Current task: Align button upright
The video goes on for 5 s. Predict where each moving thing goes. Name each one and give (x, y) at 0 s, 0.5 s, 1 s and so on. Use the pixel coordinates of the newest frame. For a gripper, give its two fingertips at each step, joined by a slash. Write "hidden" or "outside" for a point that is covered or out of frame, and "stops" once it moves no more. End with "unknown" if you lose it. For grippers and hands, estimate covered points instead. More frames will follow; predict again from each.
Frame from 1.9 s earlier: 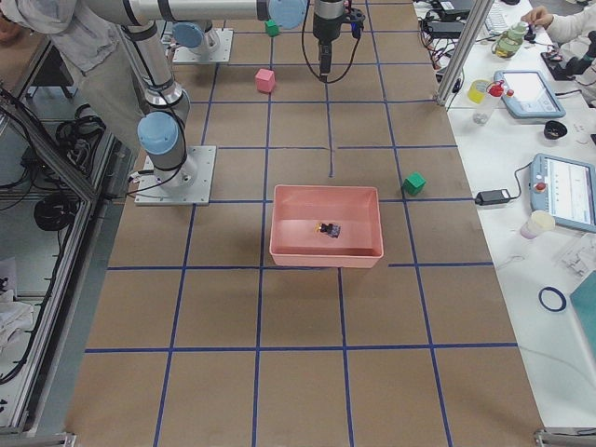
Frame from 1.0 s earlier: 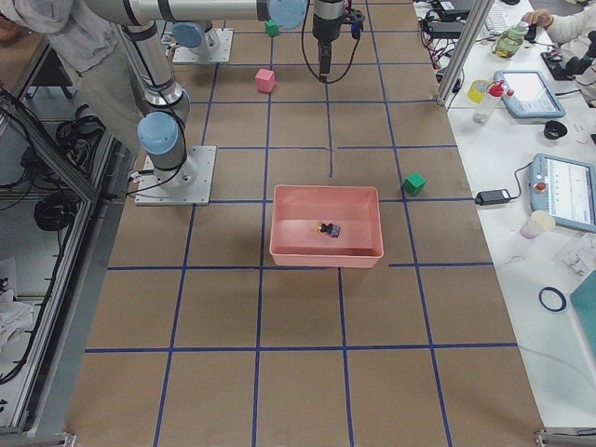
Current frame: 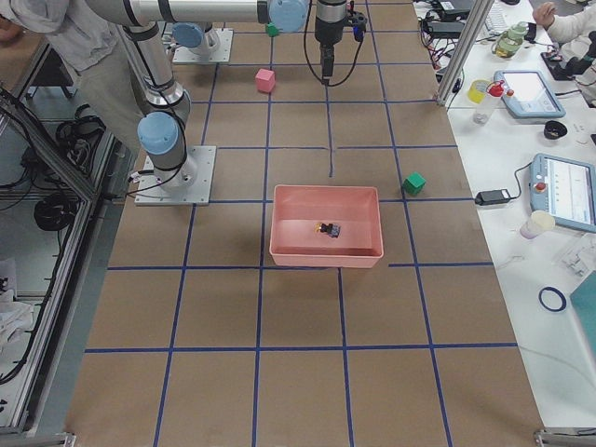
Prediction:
robot's right gripper: (324, 66)/(325, 84) (333, 92)/(332, 113) (343, 137)/(340, 157) (344, 167)/(340, 188) (338, 194)/(332, 216) (332, 204)/(327, 226) (330, 208)/(325, 229) (331, 212)/(328, 234) (330, 216)/(328, 239) (328, 220)/(326, 240) (327, 225)/(326, 236)

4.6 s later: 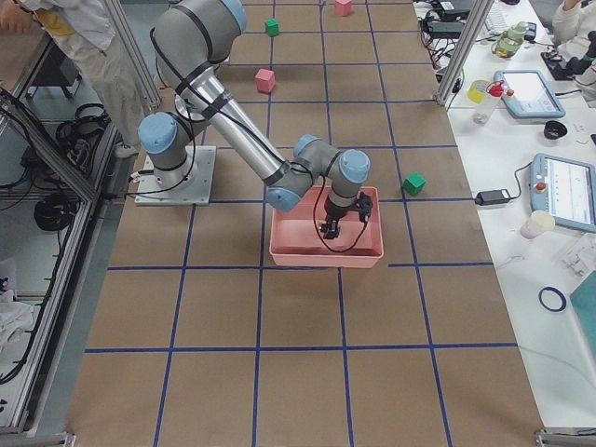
yellow-capped black push button: (329, 229) (335, 223) (341, 217) (348, 190) (353, 143) (356, 105) (351, 92) (348, 93) stops
robot's right gripper: (328, 221)/(326, 239) (328, 225)/(327, 236) (337, 219)/(337, 230) (345, 192)/(346, 204) (351, 140)/(352, 149) (355, 102)/(355, 110) (348, 90)/(349, 97) (343, 91)/(345, 99) (342, 91)/(344, 99) (340, 83)/(345, 96) (338, 80)/(348, 95)

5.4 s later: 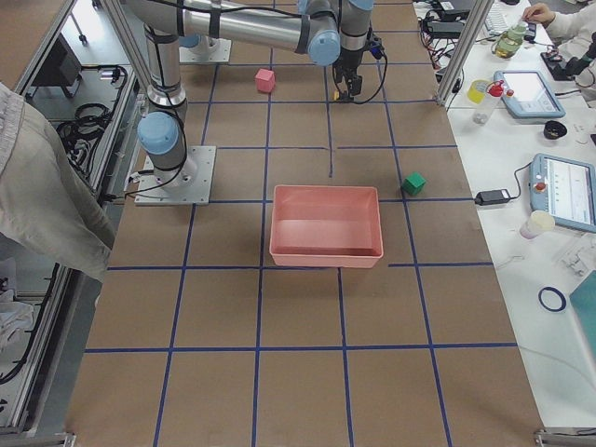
yellow-capped black push button: (344, 96) (344, 96) (344, 96) (344, 96) (344, 96) (344, 96) (344, 96) (344, 95) (352, 79) (338, 75) (334, 79)
robot's left gripper: outside/(322, 9) (322, 25)/(325, 38) (326, 46)/(330, 60) (331, 66)/(335, 80) (333, 82)/(335, 95) (333, 88)/(335, 102) (336, 92)/(337, 101) (338, 92)/(338, 98) (346, 76)/(347, 82) (333, 67)/(335, 72) (318, 76)/(325, 80)
robot's right gripper: (339, 84)/(350, 101) (331, 78)/(340, 96) (329, 69)/(337, 87) (325, 64)/(333, 81) (324, 65)/(332, 82) (324, 67)/(332, 84) (322, 73)/(330, 89) stops

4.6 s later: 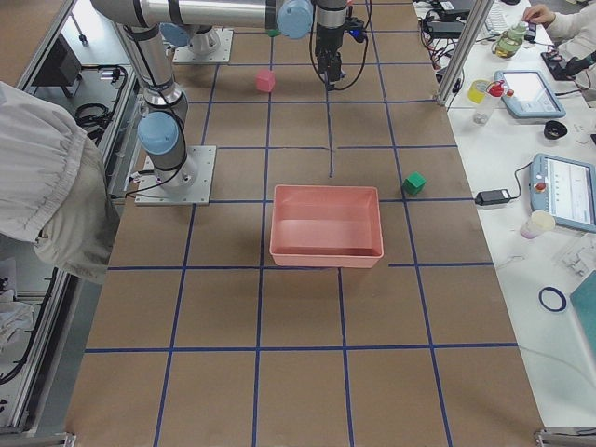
yellow-capped black push button: (336, 75) (334, 80) (332, 86) (329, 90) stops
robot's left gripper: (330, 68)/(333, 73) (319, 77)/(326, 81) (325, 78)/(333, 80) (325, 84)/(333, 86) (321, 87)/(329, 89) (318, 85)/(332, 89) (331, 58)/(348, 63) (330, 16)/(339, 26) outside outside outside
robot's right gripper: (322, 75)/(330, 91) (321, 76)/(329, 91) (321, 76)/(329, 91) (321, 76)/(329, 91) (321, 76)/(329, 91) (321, 76)/(329, 91) (323, 74)/(331, 90) (324, 70)/(330, 88) (324, 67)/(329, 84) (323, 64)/(328, 82) (322, 61)/(327, 80)

